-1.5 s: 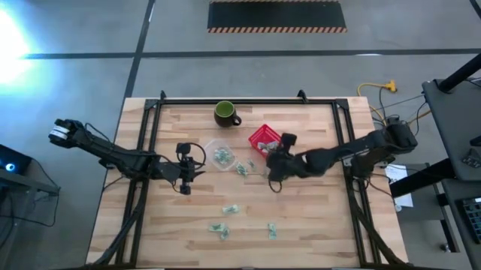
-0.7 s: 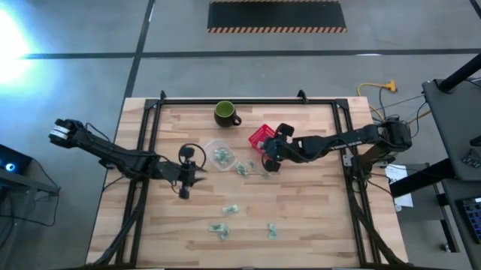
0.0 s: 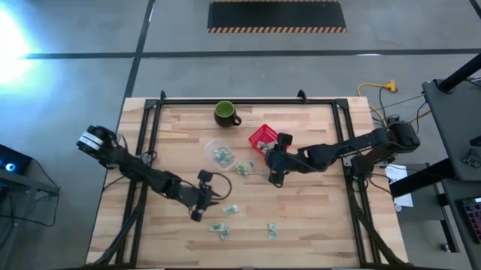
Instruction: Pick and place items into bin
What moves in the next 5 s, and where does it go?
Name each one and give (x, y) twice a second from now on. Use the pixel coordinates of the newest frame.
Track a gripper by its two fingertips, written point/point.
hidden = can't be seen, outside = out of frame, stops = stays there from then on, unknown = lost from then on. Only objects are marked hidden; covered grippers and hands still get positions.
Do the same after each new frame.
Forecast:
green wrapped candy: (231, 209) (231, 209) (231, 209) (231, 209) (230, 210) (228, 201) (225, 179) (221, 157) (221, 152) stops
robot's left gripper: (220, 197)/(219, 202) (224, 205)/(223, 210) (224, 206)/(222, 213) (227, 206)/(225, 216) (227, 207)/(226, 213) (225, 209)/(225, 209) (225, 196)/(225, 196) (215, 156)/(215, 156) (213, 148)/(213, 148) stops
robot's right gripper: (266, 158)/(267, 151) (266, 157)/(267, 151) (266, 157)/(267, 152) (266, 157)/(267, 152) (266, 157)/(267, 152) (266, 157)/(267, 152) (266, 157)/(267, 153) (266, 158)/(267, 155) (265, 161)/(266, 158) (265, 161)/(266, 158) (265, 166)/(266, 162)

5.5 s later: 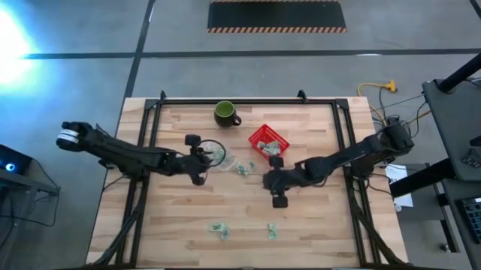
green wrapped candy: hidden (265, 175) hidden hidden hidden hidden hidden hidden hidden (267, 162) (265, 150)
robot's right gripper: (263, 187)/(263, 183) (266, 186)/(266, 183) (264, 182)/(265, 178) (264, 180)/(265, 174) (265, 179)/(266, 173) (265, 178)/(266, 172) (266, 178)/(266, 172) (266, 176)/(266, 175) (266, 175)/(266, 175) (269, 162)/(269, 162) (273, 146)/(273, 146)

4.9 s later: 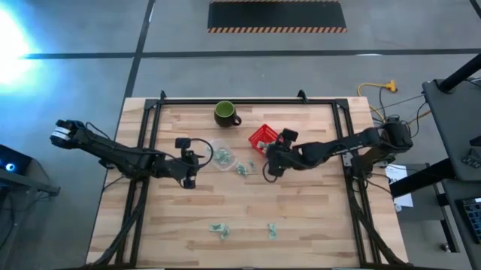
robot's left gripper: (204, 157)/(205, 162) (207, 162)/(208, 167) (225, 177)/(223, 183) (240, 175)/(238, 180) (244, 169)/(242, 174) (247, 168)/(245, 173) (247, 168)/(245, 173) (245, 170)/(243, 175) (245, 170)/(243, 174) (244, 171)/(244, 172) (247, 161)/(247, 161)
robot's right gripper: (272, 148)/(273, 148) (275, 146)/(276, 143) (271, 148)/(273, 142) (275, 155)/(277, 149) (292, 168)/(293, 163) (303, 175)/(304, 171) stops

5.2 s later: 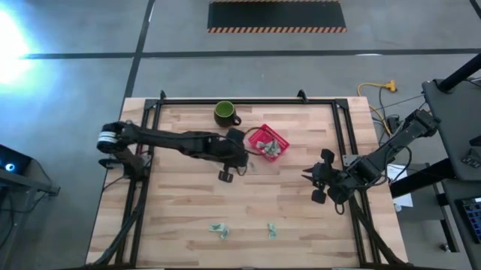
robot's left gripper: (244, 157)/(244, 157) (225, 153)/(225, 153) (222, 152)/(222, 155) (217, 150)/(217, 156) (211, 166)/(210, 173) (210, 170)/(209, 177) (205, 169)/(204, 176) stops
robot's right gripper: (302, 175)/(303, 172) (302, 175)/(302, 172) (301, 176)/(302, 173) (295, 180)/(295, 177) (288, 203)/(288, 199) (261, 195)/(261, 191) (252, 177)/(254, 170) (252, 169)/(255, 164) (253, 166)/(256, 162) (253, 170)/(256, 164) (252, 170)/(256, 164)

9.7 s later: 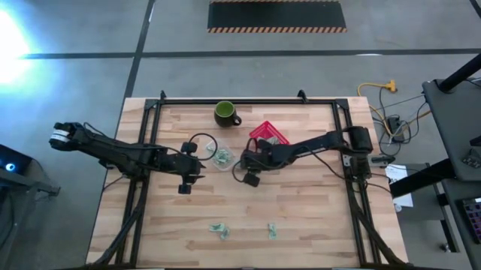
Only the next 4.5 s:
robot's left gripper: (206, 168)/(205, 175) (206, 168)/(205, 175) (206, 168)/(205, 175) (208, 168)/(207, 175) (226, 174)/(224, 181) (243, 168)/(241, 175) (244, 164)/(241, 174) (245, 162)/(242, 172) stops
robot's right gripper: (250, 164)/(250, 163) (263, 151)/(263, 151) (272, 143)/(272, 143) (272, 145)/(275, 141) (273, 150)/(276, 146) (283, 159)/(285, 155) (296, 169)/(299, 162) (297, 173)/(300, 164) stops

